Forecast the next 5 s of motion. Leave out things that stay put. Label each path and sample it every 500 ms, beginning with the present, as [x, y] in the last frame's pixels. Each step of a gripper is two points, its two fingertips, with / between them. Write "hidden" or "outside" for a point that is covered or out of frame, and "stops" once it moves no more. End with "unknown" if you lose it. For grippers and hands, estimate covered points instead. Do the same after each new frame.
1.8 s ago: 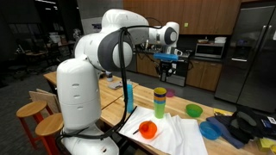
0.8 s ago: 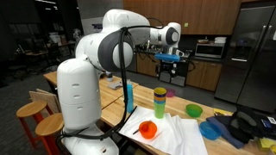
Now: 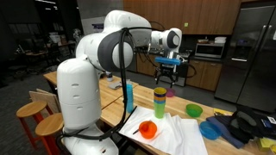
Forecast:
stack of multicolored cups: [160, 102] [160, 102] [160, 102] [159, 102] [159, 102] [159, 102] [159, 103] [158, 103] [158, 102] [155, 100] [155, 100]
gripper: [171, 88]/[158, 84] [170, 92]/[158, 89] [174, 95]/[161, 92] [172, 94]/[160, 93] [170, 97]/[157, 95] [169, 97]/[157, 96] [165, 98]/[160, 98] [164, 100]/[162, 100] [164, 100]/[162, 99] [161, 96]/[159, 96] [159, 94]/[157, 94]

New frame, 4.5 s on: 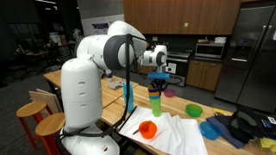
stack of multicolored cups: [155, 100] [155, 100] [154, 99] [154, 98] [148, 100] [144, 101] [143, 102] stops
orange bowl: [148, 130] [148, 130] [148, 130] [148, 130] [146, 131] [144, 132] [142, 133] stops
black pen: [137, 131] [137, 131] [137, 131] [137, 131] [136, 133] [133, 134] [131, 136] stops
gripper: [161, 96]/[159, 96] [159, 94]/[157, 94] [159, 91]/[157, 90] [159, 85]/[157, 85] [154, 87]/[152, 87] [147, 92]/[145, 91] [147, 93]/[145, 92] [149, 93]/[148, 92] [153, 92]/[151, 91] [152, 90]/[150, 90] [151, 91]/[148, 91]

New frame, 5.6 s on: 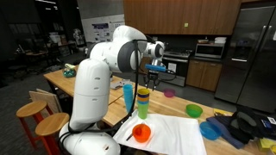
gripper: [152, 91]/[147, 90] [157, 90]/[146, 88] [160, 87]/[148, 86] [159, 90]/[147, 87] [157, 95]/[145, 92] [154, 97]/[141, 95] [152, 94]/[139, 92] [152, 94]/[139, 92] [152, 93]/[139, 91] [152, 92]/[139, 90] [158, 89]/[145, 89]

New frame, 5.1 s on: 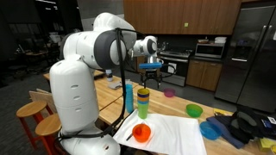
stack of multicolored cups: [143, 103] [143, 103] [143, 103] [143, 103] [142, 102] [143, 102] [142, 101] [142, 102] [146, 101] [148, 100] [147, 99]
gripper: [158, 89]/[146, 89] [157, 90]/[145, 90] [157, 93]/[145, 93] [156, 95]/[145, 94] [155, 94]/[144, 94] [153, 94]/[146, 94] [150, 94]/[148, 94] [149, 94]/[148, 94] [152, 93]/[150, 93] [153, 90]/[152, 90] [153, 87]/[152, 87]

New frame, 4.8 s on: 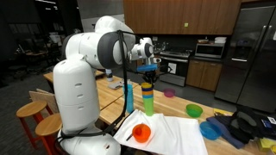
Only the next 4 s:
gripper: [154, 88]/[152, 88] [152, 87]/[150, 87] [149, 90]/[148, 89] [151, 94]/[149, 94] [152, 98]/[150, 97] [153, 99]/[148, 98] [156, 97]/[148, 96] [159, 90]/[147, 90] [160, 80]/[148, 82]

